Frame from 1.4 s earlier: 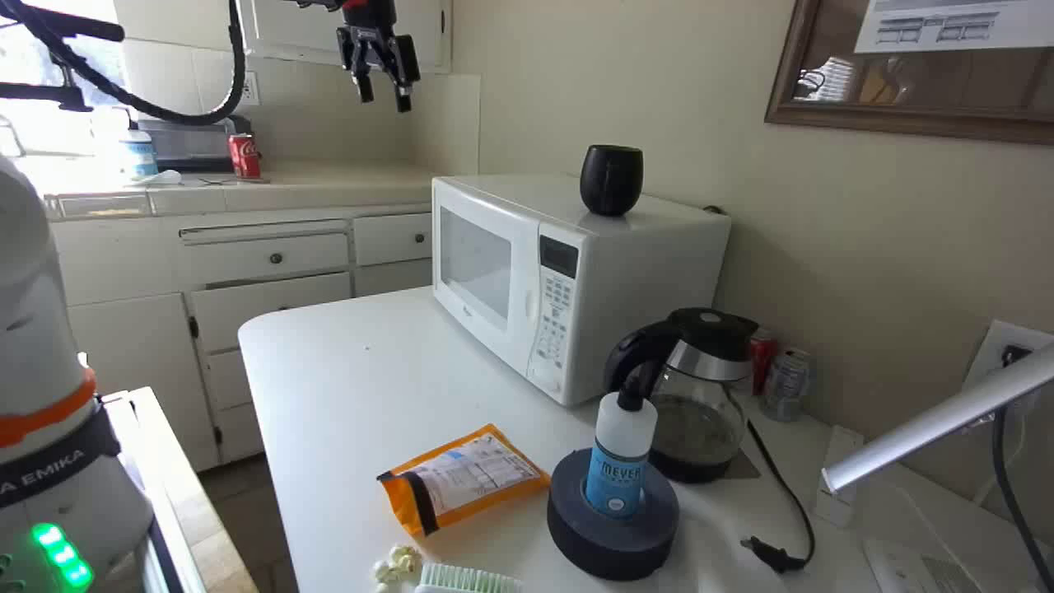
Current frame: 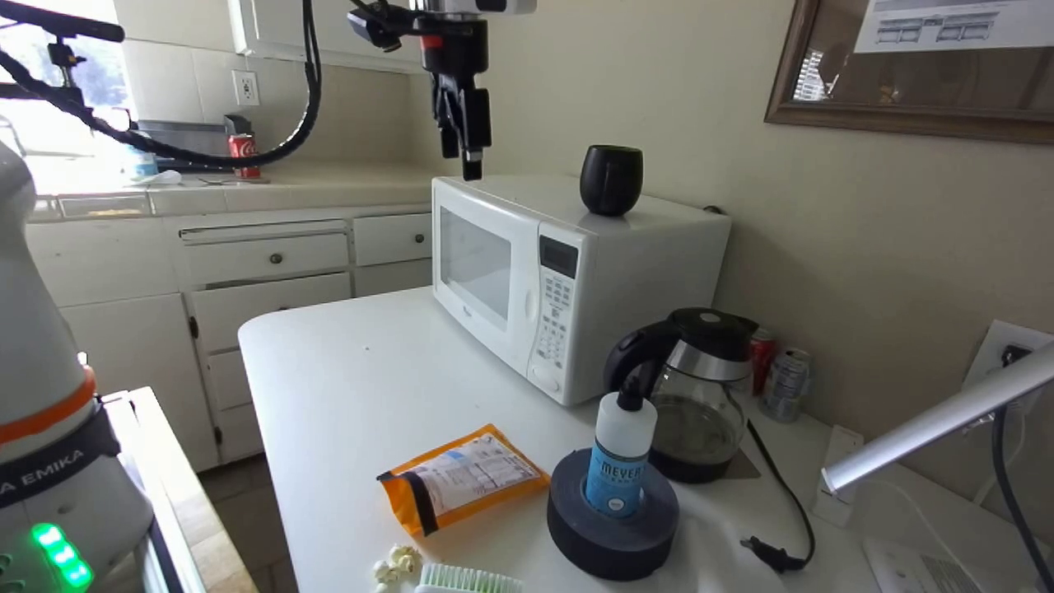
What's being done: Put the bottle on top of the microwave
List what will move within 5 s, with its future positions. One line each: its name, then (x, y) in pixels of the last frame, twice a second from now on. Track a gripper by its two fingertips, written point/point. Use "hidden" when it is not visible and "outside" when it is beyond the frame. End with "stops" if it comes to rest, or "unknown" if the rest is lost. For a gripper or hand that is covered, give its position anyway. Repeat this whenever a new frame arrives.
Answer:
gripper: (473, 177)/(451, 157) (483, 233)/(468, 209) (528, 267)/(510, 242) (594, 369)/(566, 319) (617, 372)/(581, 323) (652, 384)/(611, 340) (644, 399)/(602, 362) (642, 409)/(600, 375) (636, 410)/(608, 387) (638, 411)/(613, 390) (640, 406)/(623, 393)

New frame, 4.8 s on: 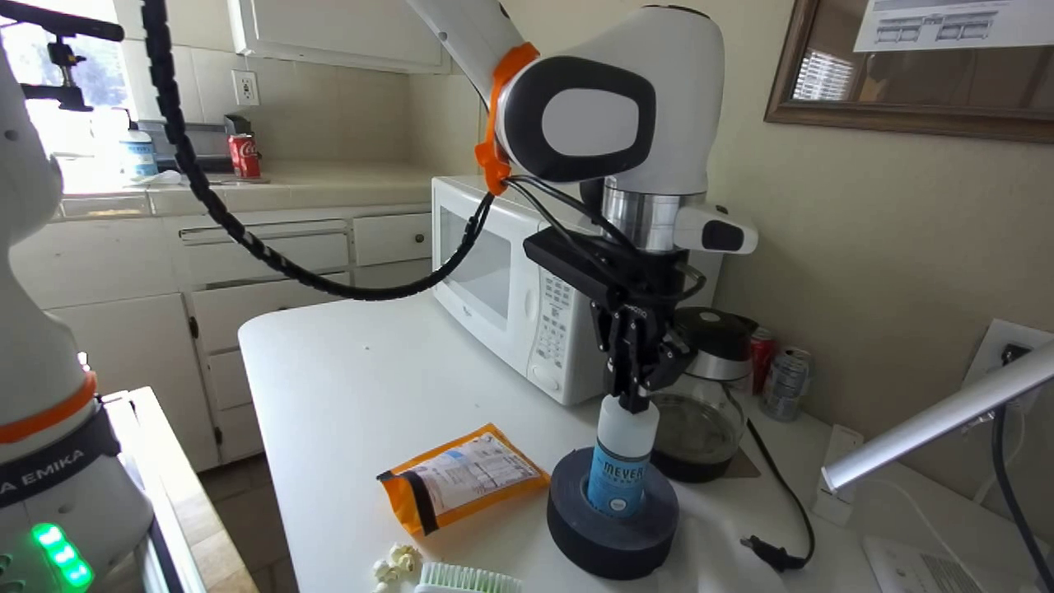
dish soap bottle with blue label: (621, 463) (613, 411) (551, 286) (493, 168) (499, 158) (526, 93) (542, 104) (551, 129) (546, 131) (546, 136) (547, 140)
gripper: (637, 410)/(621, 396) (640, 365)/(622, 353) (557, 214)/(536, 210) (502, 92)/(480, 93) (512, 91)/(490, 93) (528, 24)/(508, 29) (550, 51)/(533, 54) (562, 75)/(546, 76) (558, 78)/(542, 78) (559, 91)/(543, 91) (572, 79)/(537, 79)

